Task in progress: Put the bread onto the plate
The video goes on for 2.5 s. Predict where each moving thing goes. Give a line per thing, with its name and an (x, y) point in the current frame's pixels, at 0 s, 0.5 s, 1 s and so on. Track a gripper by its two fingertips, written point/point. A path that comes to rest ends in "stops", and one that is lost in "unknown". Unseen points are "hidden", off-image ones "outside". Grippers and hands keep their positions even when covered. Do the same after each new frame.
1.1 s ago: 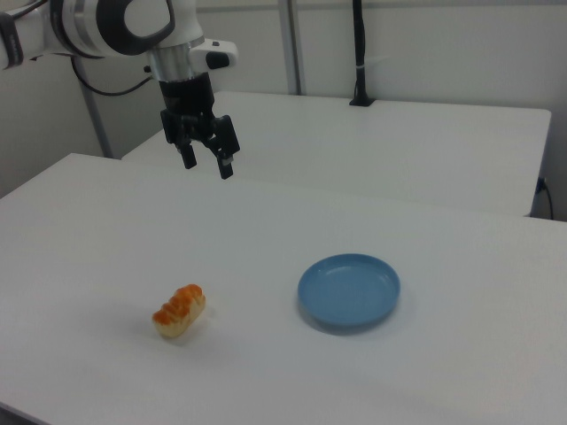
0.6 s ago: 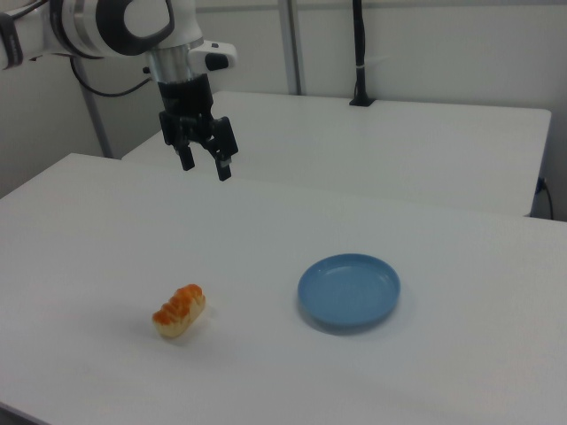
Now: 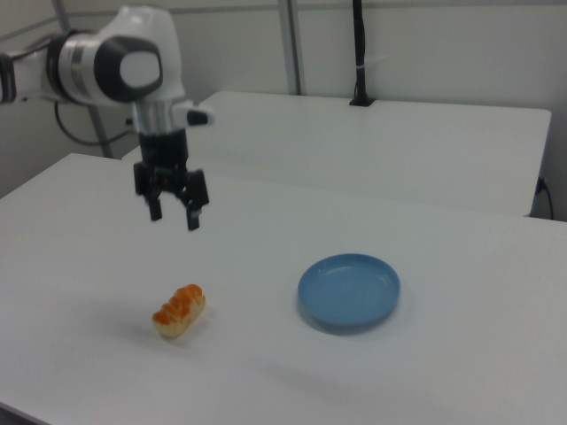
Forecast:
golden bread roll: (179, 311) (179, 311) (190, 303) (239, 268) (292, 262) (348, 285)
gripper: (193, 229)/(159, 221) (179, 286)/(148, 278) (187, 315)/(161, 309) (200, 287)/(188, 285) (322, 270)/(305, 268) (361, 290)/(338, 287)

